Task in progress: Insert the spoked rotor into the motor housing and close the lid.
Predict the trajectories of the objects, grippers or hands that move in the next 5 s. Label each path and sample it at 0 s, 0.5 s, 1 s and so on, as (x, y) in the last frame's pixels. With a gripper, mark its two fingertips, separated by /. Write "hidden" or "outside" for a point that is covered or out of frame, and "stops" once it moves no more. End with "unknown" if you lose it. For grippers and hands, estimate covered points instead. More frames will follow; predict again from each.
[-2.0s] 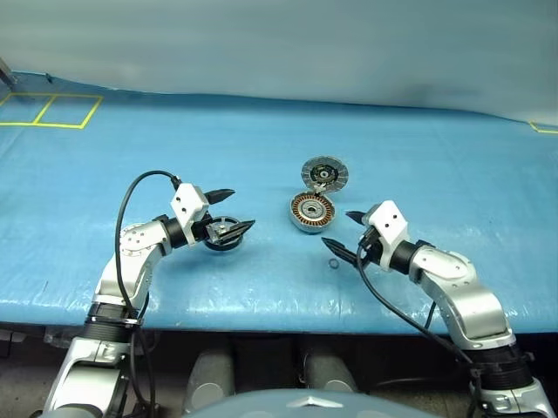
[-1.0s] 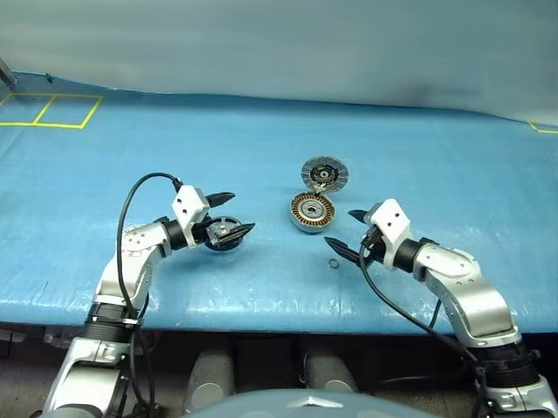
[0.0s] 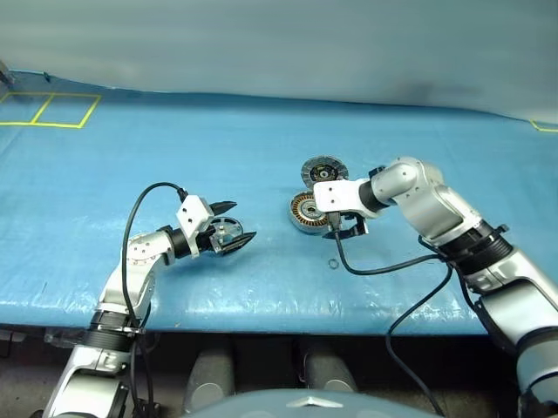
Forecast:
motor housing with copper coils: (312, 212) (310, 212) (310, 213) (293, 225) (280, 238) (274, 244) stops
round metal lid: (324, 174) (323, 174) (322, 174) (304, 186) (291, 198) (282, 202) (276, 200) stops
left gripper: (237, 203)/(256, 233) (235, 206)/(255, 235) (234, 210)/(255, 239) (226, 208)/(247, 236) (225, 207)/(246, 235) (225, 207)/(246, 235) (230, 205)/(250, 233) (240, 211)/(257, 242) (242, 214)/(258, 246) stops
right gripper: (330, 205)/(322, 236) (321, 212)/(320, 242) (317, 215)/(323, 230) (302, 227)/(308, 244) (290, 241)/(297, 259) (283, 246)/(290, 264) (282, 238)/(285, 264) (323, 215)/(307, 244) (345, 243)/(323, 260) (343, 251)/(328, 263) (336, 249)/(324, 259)

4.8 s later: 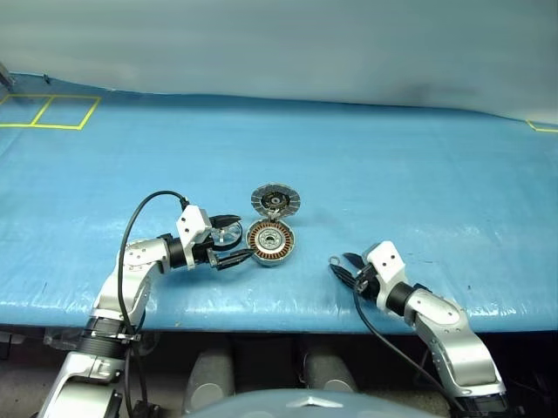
small metal washer: (334, 260) (320, 248) (302, 239) (274, 239) stops
right gripper: (343, 253)/(330, 264) (326, 243)/(316, 252) (305, 235)/(298, 243) (277, 233)/(272, 243) (272, 234)/(268, 243) (273, 233)/(268, 242) (272, 233)/(267, 243) (273, 232)/(265, 246) (268, 234)/(266, 242) stops

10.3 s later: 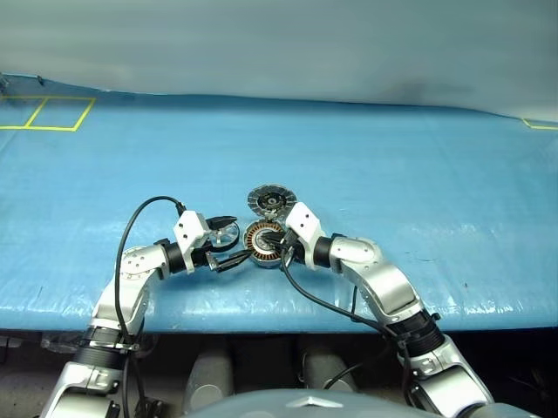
left gripper: (237, 219)/(254, 250) (237, 219)/(254, 250) (236, 218)/(253, 249) (226, 212)/(244, 242) (217, 190)/(229, 224) (218, 193)/(210, 228) (223, 207)/(203, 235) (230, 215)/(209, 234) (231, 219)/(220, 233) (230, 223)/(215, 238) (228, 226)/(211, 244)
right gripper: (261, 234)/(261, 238) (262, 235)/(262, 239) (259, 235)/(259, 238) (257, 231)/(256, 234) (273, 249)/(272, 252) (278, 255)/(277, 258) (282, 255)/(282, 257) (288, 256)/(288, 259) stops

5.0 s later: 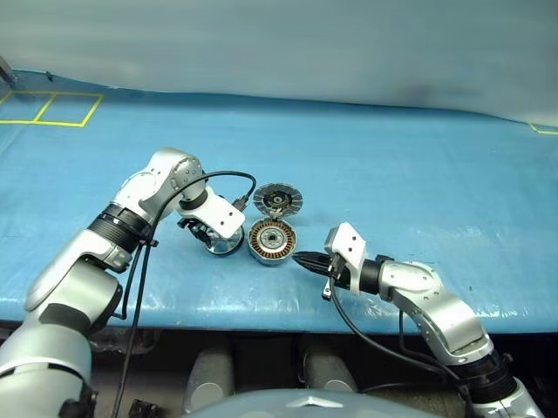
spoked rotor: (223, 238) (221, 239) (217, 236) (222, 240) (233, 233) (248, 228) (262, 229) (270, 230) stops
left gripper: (228, 226)/(211, 244) (227, 226)/(214, 241) (219, 224)/(210, 239) (217, 230)/(215, 246) (227, 225)/(227, 242) (242, 220)/(239, 236) (256, 218)/(251, 235) (264, 218)/(260, 235) stops
right gripper: (292, 254)/(292, 257) (290, 253)/(290, 255) (293, 245)/(292, 247) (298, 240)/(297, 243) (295, 246)/(294, 248) (295, 253)/(294, 255) (297, 257)/(296, 260) stops

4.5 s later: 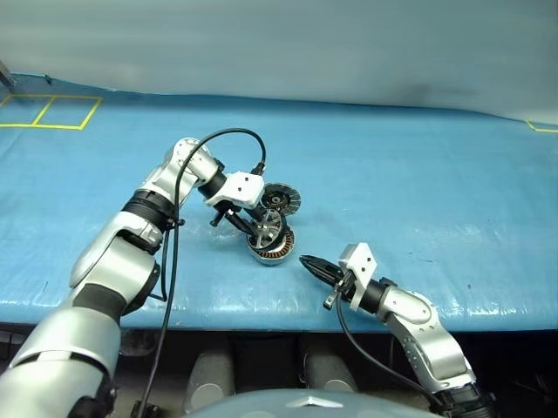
round metal lid: (277, 199) (277, 199) (277, 199) (277, 199) (275, 199) (275, 199) (275, 199) (273, 209) (268, 231) (267, 237) (268, 237)
left gripper: (262, 219)/(256, 235) (263, 219)/(256, 235) (264, 219)/(257, 235) (269, 217)/(258, 236) (269, 217)/(259, 237) (260, 223)/(259, 243) (247, 221)/(251, 239) (237, 217)/(243, 234) (231, 212)/(240, 228) (234, 213)/(242, 230) (239, 218)/(247, 235)
right gripper: (300, 257)/(299, 259) (300, 256)/(300, 259) (301, 256)/(300, 259) (301, 255)/(300, 258) (304, 247)/(303, 250) (306, 224)/(305, 227) (291, 189)/(290, 192) (272, 186)/(272, 189) (266, 219)/(266, 222) (267, 222)/(267, 224) (273, 208)/(271, 211)

